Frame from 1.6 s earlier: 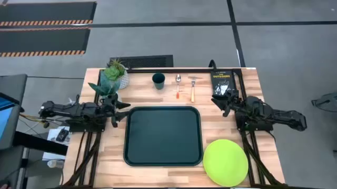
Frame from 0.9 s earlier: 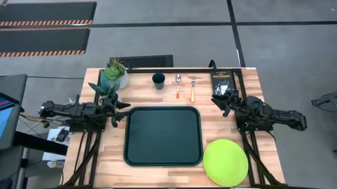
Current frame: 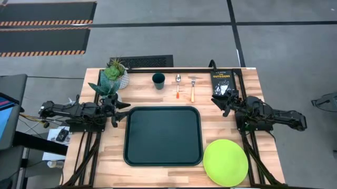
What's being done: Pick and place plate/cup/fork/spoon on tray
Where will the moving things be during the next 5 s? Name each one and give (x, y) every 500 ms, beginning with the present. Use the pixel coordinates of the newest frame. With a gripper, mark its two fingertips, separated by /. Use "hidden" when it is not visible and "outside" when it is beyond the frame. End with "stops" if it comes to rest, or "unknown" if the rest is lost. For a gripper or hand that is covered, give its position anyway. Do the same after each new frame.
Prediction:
robot's left gripper: (131, 106)/(132, 112) (131, 106)/(131, 112) (131, 105)/(130, 107) (129, 100)/(128, 99) (125, 96)/(121, 94) (125, 97)/(119, 97) (146, 112)/(146, 118) (152, 114)/(151, 122) (152, 112)/(152, 119) (151, 113)/(152, 120) (150, 109)/(152, 116)
robot's right gripper: (211, 99)/(212, 96) (211, 99)/(212, 96) (211, 99)/(212, 96) (214, 94)/(213, 93) (221, 89)/(220, 87) (215, 91)/(217, 88) (221, 116)/(225, 111) (223, 138)/(225, 131) (222, 143)/(224, 134) (221, 145)/(223, 136) (223, 141)/(223, 137)

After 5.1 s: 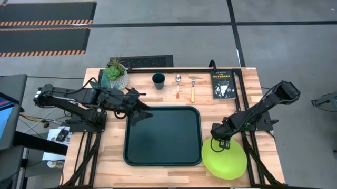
lime green plate: (224, 158) (219, 157) (222, 158) (226, 160) (226, 161) (226, 160) (224, 163) (222, 164) (221, 162) (219, 159) (205, 140)
robot's left gripper: (150, 108)/(152, 115) (150, 106)/(153, 113) (150, 105)/(153, 111) (150, 103)/(153, 110) (150, 103)/(153, 109) (149, 103)/(153, 109) (149, 102)/(153, 109) (149, 102)/(153, 109) (149, 102)/(153, 108) (149, 102)/(153, 108) (150, 99)/(153, 105)
robot's right gripper: (223, 140)/(224, 138) (225, 139)/(226, 138) (225, 139)/(226, 137) (225, 140)/(228, 134) (224, 141)/(225, 134) (222, 144)/(223, 139) (223, 143)/(223, 142) (224, 142)/(224, 142) (227, 141)/(227, 141) (228, 142)/(228, 142) (220, 129)/(220, 129)

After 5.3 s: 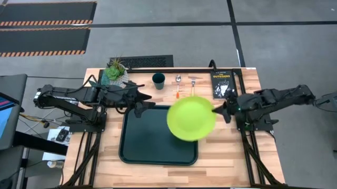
lime green plate: (191, 118) (184, 110) (184, 110) (182, 111) (176, 114) (171, 117) (172, 123) (173, 129) (175, 138) (176, 143) (176, 143)
robot's left gripper: (152, 97)/(155, 103) (160, 96)/(164, 104) (164, 101)/(167, 108) (164, 107)/(164, 108) (161, 107)/(161, 107) (154, 110)/(154, 111) (157, 119)/(157, 119) (157, 125)/(157, 125) (161, 132)/(161, 132) (162, 135)/(162, 135) (161, 134)/(162, 134)
robot's right gripper: (211, 110)/(211, 110) (206, 105)/(206, 105) (206, 105)/(206, 105) (205, 104)/(205, 104) (206, 104)/(208, 101) (212, 107)/(215, 105) (212, 110)/(215, 108) (212, 111)/(214, 108) (210, 114)/(212, 111) (209, 118)/(212, 115) (209, 118)/(212, 115)

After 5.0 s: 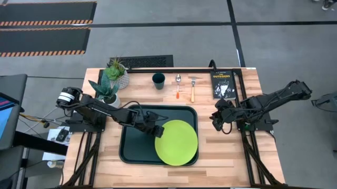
robot's left gripper: (161, 134)/(162, 134) (160, 132)/(163, 133) (158, 129)/(162, 131) (154, 128)/(159, 130) (156, 120)/(160, 122) (163, 105)/(167, 105) (167, 105)/(170, 105) (165, 90)/(164, 91) (130, 78)/(132, 78) (136, 82)/(138, 83) (138, 83)/(141, 84)
robot's right gripper: (209, 118)/(212, 115) (209, 118)/(212, 115) (209, 118)/(212, 115) (209, 118)/(212, 115) (209, 118)/(212, 115) (208, 111)/(211, 108) (200, 98)/(203, 97) (197, 96)/(201, 95) (195, 92)/(197, 91) (191, 94)/(198, 92) (191, 100)/(197, 98)

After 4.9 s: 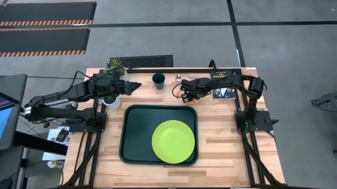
fork with peach handle: (194, 90) (194, 90) (188, 85) (180, 88) (172, 96) (170, 100) (170, 101) (170, 101) (169, 103) (156, 119) (145, 132)
robot's left gripper: (138, 83)/(141, 84) (138, 83)/(141, 84) (139, 84)/(142, 84) (153, 86)/(157, 87) (161, 93)/(165, 94) (161, 90)/(165, 91) (163, 92)/(166, 92) (164, 92)/(165, 92) (165, 93)/(165, 93) (162, 105)/(162, 105) (143, 118)/(143, 118)
robot's right gripper: (190, 99)/(196, 97) (194, 100)/(195, 99) (192, 94)/(193, 94) (182, 102)/(183, 101) (176, 110)/(177, 109) (174, 113)/(176, 112) (174, 113)/(175, 112) (174, 113)/(175, 112) (173, 113)/(179, 108) (187, 112)/(192, 105) (186, 113)/(192, 105)

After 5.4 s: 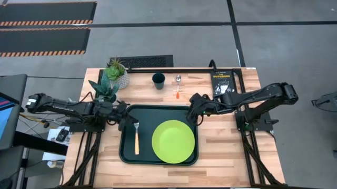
fork with peach handle: (137, 138) (137, 136) (139, 132) stops
robot's left gripper: (138, 122)/(138, 122) (138, 121)/(138, 121) (139, 118)/(139, 118) (140, 116)/(140, 116) (139, 116)/(139, 116) (140, 114)/(140, 114) (139, 114)/(139, 114) (139, 115)/(139, 115) stops

